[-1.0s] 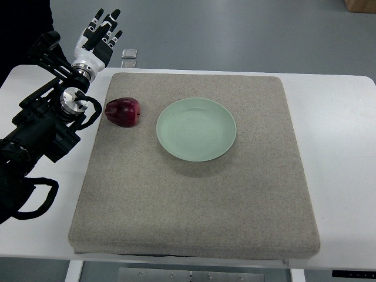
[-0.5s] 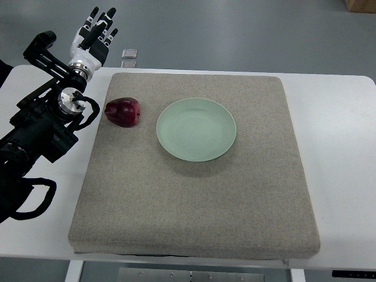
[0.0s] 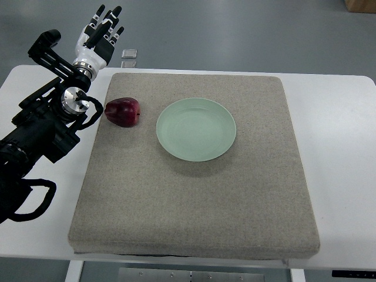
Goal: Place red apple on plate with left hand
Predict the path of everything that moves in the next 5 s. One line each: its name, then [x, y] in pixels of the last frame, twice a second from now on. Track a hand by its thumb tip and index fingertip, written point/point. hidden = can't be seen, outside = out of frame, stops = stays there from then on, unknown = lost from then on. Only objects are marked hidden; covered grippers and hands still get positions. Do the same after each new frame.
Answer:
red apple: [123, 112] [123, 112] [123, 112] [123, 112] [123, 112] [123, 112] [123, 112] [123, 112] [122, 112] [134, 111] [162, 108]
black and white robot hand: [119, 8]/[103, 6] [126, 9]/[109, 2] [141, 27]/[127, 7] [152, 61]/[148, 23] [138, 102]/[153, 60] [125, 120]/[149, 83] [121, 127]/[146, 93] [122, 128]/[145, 98] [121, 128]/[142, 103] [133, 127]/[153, 103] [161, 124]/[181, 100]

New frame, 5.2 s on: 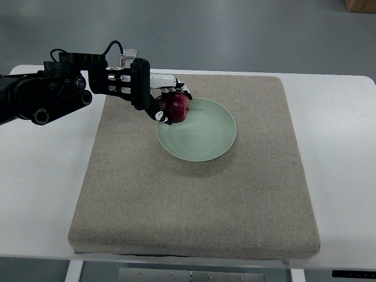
red apple: [173, 107] [179, 113] [186, 119] [193, 124] [192, 120] [192, 116] stops
pale green plate: [196, 129] [196, 129] [196, 129] [196, 129] [196, 123] [196, 118] stops
black and white robot hand: [171, 123]/[192, 99] [176, 129]/[198, 102] [181, 135]/[205, 105] [186, 141]/[212, 107] [181, 119]/[200, 81] [176, 97]/[188, 55] [148, 20]/[127, 0] [120, 0]/[98, 0] [114, 0]/[97, 0] stops

